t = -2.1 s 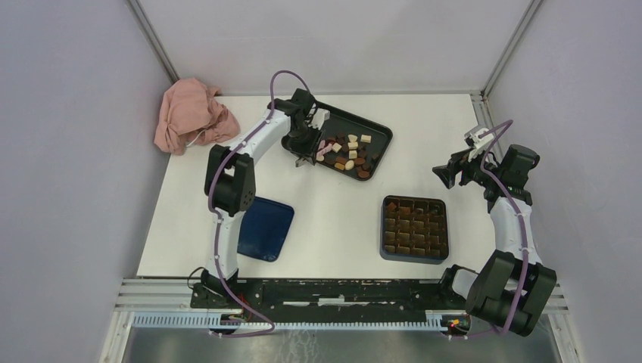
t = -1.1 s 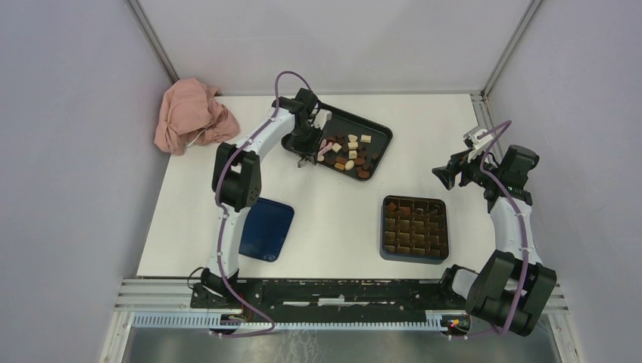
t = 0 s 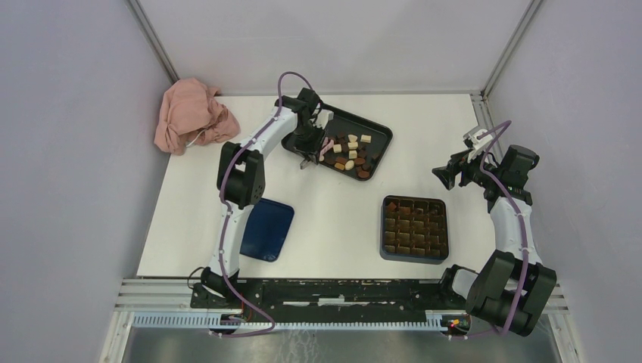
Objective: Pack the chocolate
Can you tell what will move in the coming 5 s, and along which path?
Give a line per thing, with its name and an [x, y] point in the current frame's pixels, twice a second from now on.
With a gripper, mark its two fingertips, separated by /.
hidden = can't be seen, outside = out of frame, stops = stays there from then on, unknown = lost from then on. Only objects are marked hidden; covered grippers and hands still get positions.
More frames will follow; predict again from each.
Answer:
pink-tipped tongs: [318, 154] [319, 154] [317, 154] [325, 162] [336, 171] [362, 217] [371, 221] [370, 221] [370, 218] [354, 193] [317, 156]
dark brown chocolate: [331, 141] [331, 141] [330, 141] [342, 147] [357, 153] [388, 206] [395, 211] stops
robot's left gripper: [312, 162]/[318, 164] [313, 164]/[318, 165] [313, 164]/[318, 166] [311, 160]/[315, 162] [331, 180]/[335, 183] [355, 226]/[359, 230] [362, 227]/[366, 231] [360, 228]/[364, 233] [361, 227]/[365, 233] [355, 199]/[359, 203] [305, 157]/[310, 158]

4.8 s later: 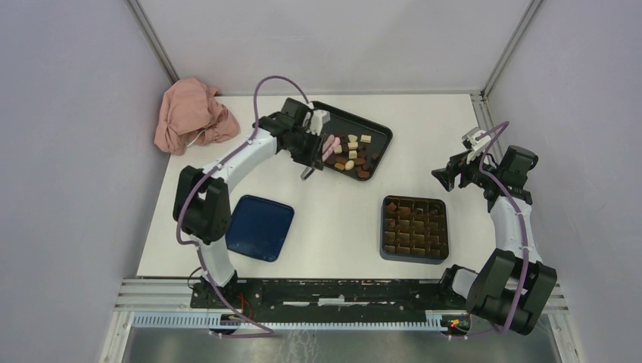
pink-tipped tongs: [321, 157] [309, 154] [308, 151] [309, 151] [314, 154] [319, 156] [320, 152] [321, 151] [322, 150] [323, 154] [324, 161]
robot's left gripper: [318, 167]/[323, 168] [302, 159]/[307, 161] [301, 157]/[307, 160] [303, 158]/[308, 160] [308, 161]/[313, 164] [312, 164]/[317, 166] [313, 159]/[318, 162] [314, 158]/[320, 161] [317, 158]/[321, 160] [317, 158]/[321, 160] [312, 156]/[317, 158]

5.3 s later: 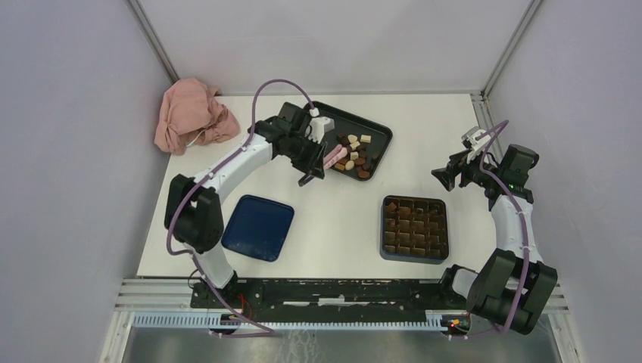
pink-tipped tongs: [324, 165] [365, 214] [379, 222] [382, 224] [383, 224] [369, 207] [346, 181] [326, 160] [320, 157] stops
brown chocolate: [344, 147] [392, 204] [406, 213] stops
robot's left gripper: [320, 175]/[324, 177] [356, 223]/[359, 227] [372, 229]/[375, 233] [373, 229]/[376, 234] [374, 230]/[377, 235] [373, 229]/[378, 235] [367, 204]/[372, 208] [315, 164]/[321, 166] [312, 164]/[318, 168] stops

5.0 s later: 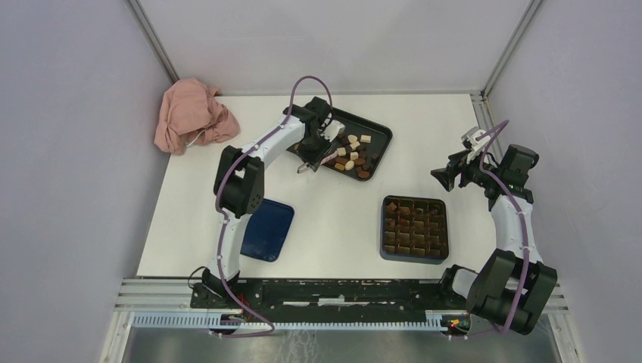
robot's left gripper: [311, 167]/[316, 171] [313, 169]/[319, 173] [317, 165]/[322, 168] [319, 165]/[324, 169] [320, 163]/[326, 167] [320, 163]/[326, 167] [320, 162]/[326, 167] [322, 162]/[327, 166] [324, 162]/[328, 164] [318, 168]/[323, 171] [317, 175]/[322, 177]

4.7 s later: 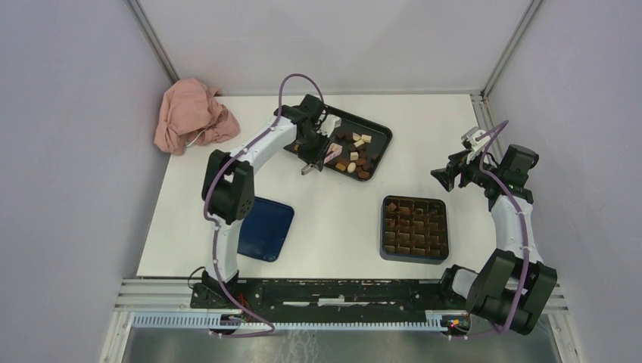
pink-tipped tongs: [322, 159] [335, 178] [373, 210] [390, 222] [398, 227] [398, 227] [386, 214] [361, 186] [336, 158] [323, 142] [326, 146]
white square chocolate: [336, 148] [354, 165] [398, 199] [414, 213] [421, 220] stops
robot's left gripper: [316, 167]/[321, 170] [326, 187]/[331, 190] [368, 220]/[372, 225] [387, 229]/[390, 234] [389, 233]/[393, 238] [388, 231]/[392, 238] [390, 229]/[394, 236] [365, 200]/[371, 205] [322, 160]/[329, 162] [316, 150]/[323, 153] [319, 154]/[326, 157]

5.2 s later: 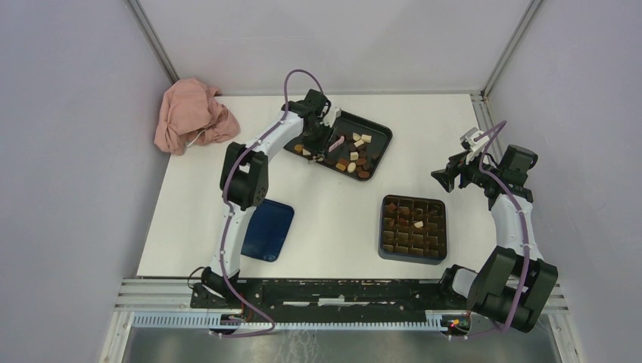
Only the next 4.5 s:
pink-tipped tongs: [326, 148] [329, 146] [329, 145] [330, 145] [336, 155] [351, 180] [366, 205] [394, 224] [413, 228] [414, 230]
dark brown chocolate: [341, 136] [341, 135] [341, 135] [341, 135] [349, 143] [370, 167] [390, 190] [422, 212] [438, 217] [436, 219]
robot's left gripper: [319, 156]/[326, 158] [321, 151]/[329, 154] [321, 153]/[329, 155] [325, 153]/[330, 155] [322, 155]/[328, 157] [320, 155]/[325, 157] [351, 204]/[354, 208] [387, 231]/[391, 236] [403, 233]/[407, 239] [405, 234]/[408, 239]
robot's right gripper: [432, 172]/[449, 158] [432, 173]/[448, 159] [432, 173]/[448, 159] [433, 172]/[449, 158] [433, 172]/[449, 158] [434, 174]/[451, 159] [452, 182]/[470, 166] [451, 189]/[469, 176] stops

